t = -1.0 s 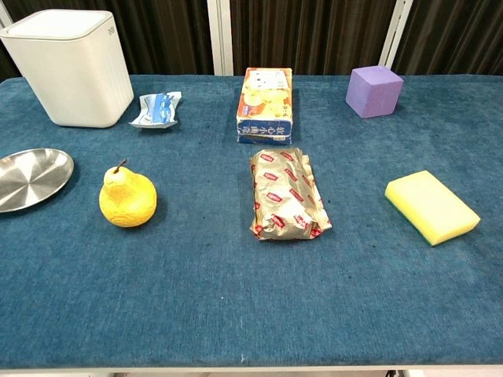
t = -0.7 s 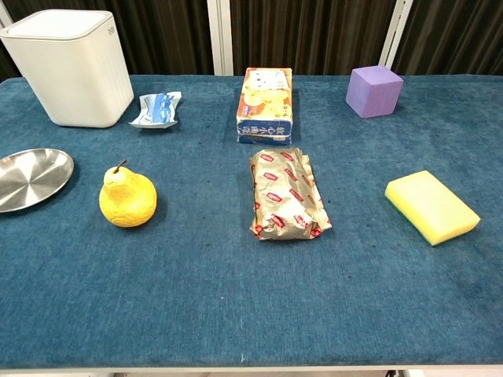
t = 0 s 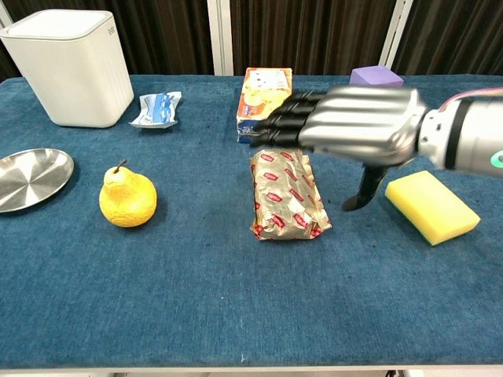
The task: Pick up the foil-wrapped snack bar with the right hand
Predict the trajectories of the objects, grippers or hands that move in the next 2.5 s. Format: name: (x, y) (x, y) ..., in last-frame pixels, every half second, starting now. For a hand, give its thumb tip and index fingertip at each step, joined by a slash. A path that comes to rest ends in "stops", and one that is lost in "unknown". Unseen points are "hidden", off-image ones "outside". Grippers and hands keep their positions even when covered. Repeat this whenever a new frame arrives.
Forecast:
gold foil-wrapped snack bar: (287, 195) (284, 194) (292, 188) (356, 124) (401, 144) (401, 145)
right robot hand: (345, 207)/(251, 141) (325, 224)/(236, 179) (305, 200)/(262, 169) (360, 138)/(331, 95) (400, 158)/(366, 109) (406, 159)/(365, 97)

